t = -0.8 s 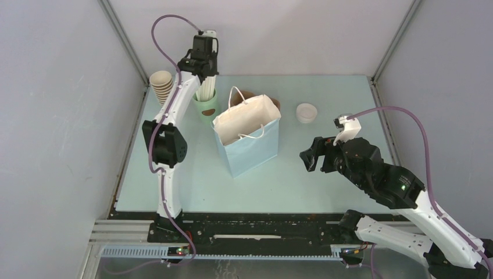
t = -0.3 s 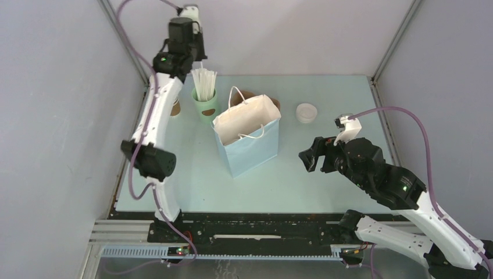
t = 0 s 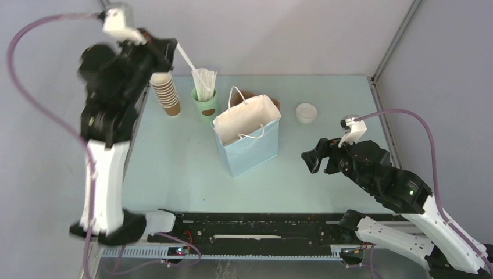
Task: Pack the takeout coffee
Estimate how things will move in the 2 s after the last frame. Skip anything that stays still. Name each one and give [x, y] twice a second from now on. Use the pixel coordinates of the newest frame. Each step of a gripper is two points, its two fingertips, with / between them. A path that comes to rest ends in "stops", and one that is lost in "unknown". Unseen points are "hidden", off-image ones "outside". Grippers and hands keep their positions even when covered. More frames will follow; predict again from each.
white wrapped straw: [193, 67] [228, 96] [236, 108] [244, 119] [247, 124]
robot's left gripper: [177, 39]/[177, 39] [210, 72]/[210, 72] [238, 78]/[238, 78] [237, 90]/[253, 94] [139, 97]/[165, 105]
robot's right gripper: [303, 154]/[323, 149] [306, 154]/[327, 149] [312, 155]/[332, 151] [314, 155]/[334, 151] [345, 144]/[366, 138]

